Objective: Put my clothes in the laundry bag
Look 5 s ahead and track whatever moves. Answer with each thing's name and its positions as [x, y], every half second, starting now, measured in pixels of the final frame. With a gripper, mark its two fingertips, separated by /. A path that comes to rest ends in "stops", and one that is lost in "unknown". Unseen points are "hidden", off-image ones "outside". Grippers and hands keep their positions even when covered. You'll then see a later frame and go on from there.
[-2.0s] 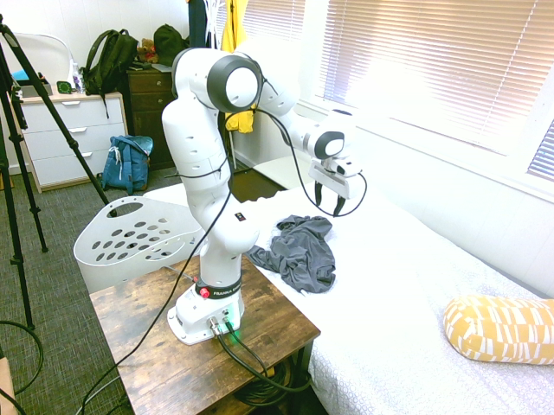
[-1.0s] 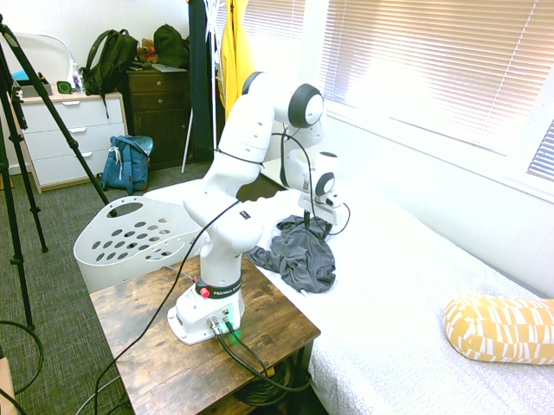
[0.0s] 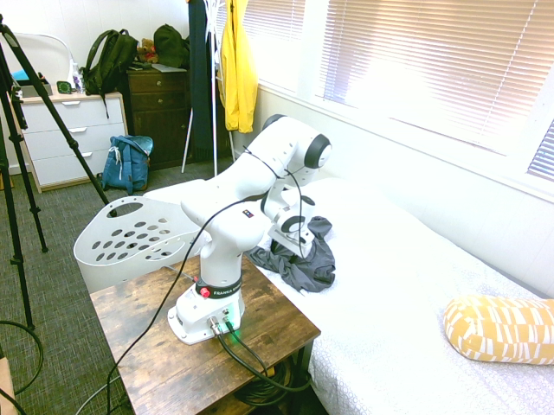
dark gray garment: [298, 253] [297, 253] [296, 253] [292, 249] [286, 242] [280, 236] [252, 217] [219, 195] [169, 186] [144, 221] [141, 240]
gripper: [291, 263]/[277, 253] [282, 266]/[267, 258] [284, 268]/[272, 263] [281, 266]/[276, 264] [277, 260]/[275, 260] [265, 215]/[265, 214] [241, 170]/[241, 170] [196, 141]/[195, 141] [160, 135]/[159, 135] [131, 178]/[129, 178] [121, 216]/[120, 216]

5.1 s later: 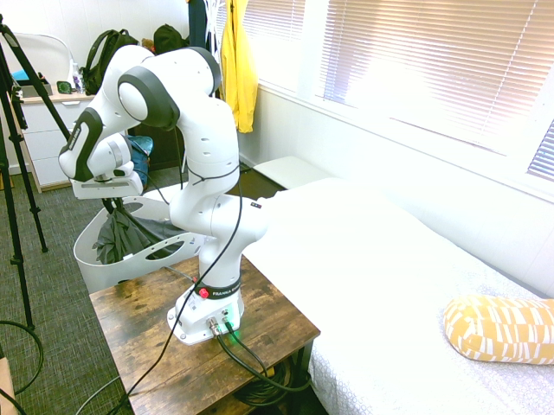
dark gray garment: [141, 242] hidden hidden hidden hidden hidden hidden hidden hidden [172, 249] [159, 243]
gripper: [121, 218]/[120, 218] [125, 220]/[120, 220] [161, 200]/[149, 201] [207, 201]/[189, 199] [219, 213]/[203, 209] [218, 220]/[203, 217] [216, 219]/[201, 216] [212, 220]/[204, 218] [207, 218]/[204, 218] [195, 196]/[195, 196] [152, 198]/[152, 198]

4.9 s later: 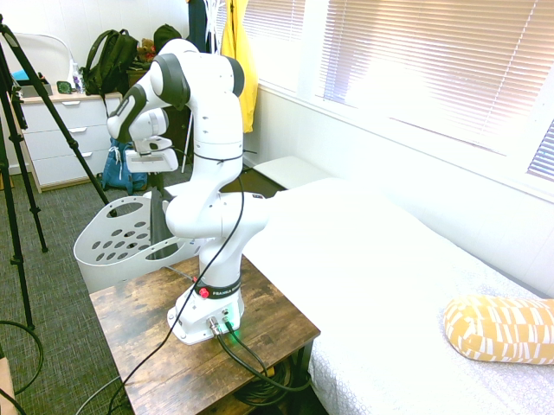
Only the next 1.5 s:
gripper: [161, 194]/[161, 194] [148, 205]/[148, 205] [154, 204]/[150, 204] [219, 184]/[210, 182]

